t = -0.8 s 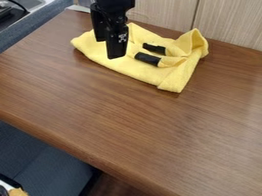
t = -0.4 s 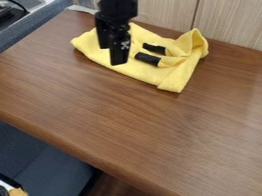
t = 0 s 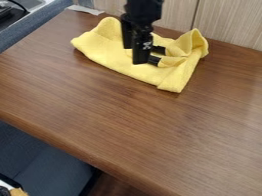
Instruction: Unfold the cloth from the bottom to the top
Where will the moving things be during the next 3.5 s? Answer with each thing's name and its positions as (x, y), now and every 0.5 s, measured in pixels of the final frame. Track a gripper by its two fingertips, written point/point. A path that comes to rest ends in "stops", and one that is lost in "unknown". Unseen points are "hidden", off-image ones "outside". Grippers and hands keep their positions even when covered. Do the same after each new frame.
yellow cloth with black tape: (140, 55) (140, 55) (141, 55) (141, 57) (140, 57) (138, 61) (135, 67) (133, 71)
black robot gripper: (129, 48)/(140, 63) (143, 52)/(152, 65) (147, 59)/(154, 69) (149, 61)/(152, 64) (144, 52)/(146, 55) (132, 63)/(134, 66) (116, 86)/(118, 90) (103, 106)/(105, 109)

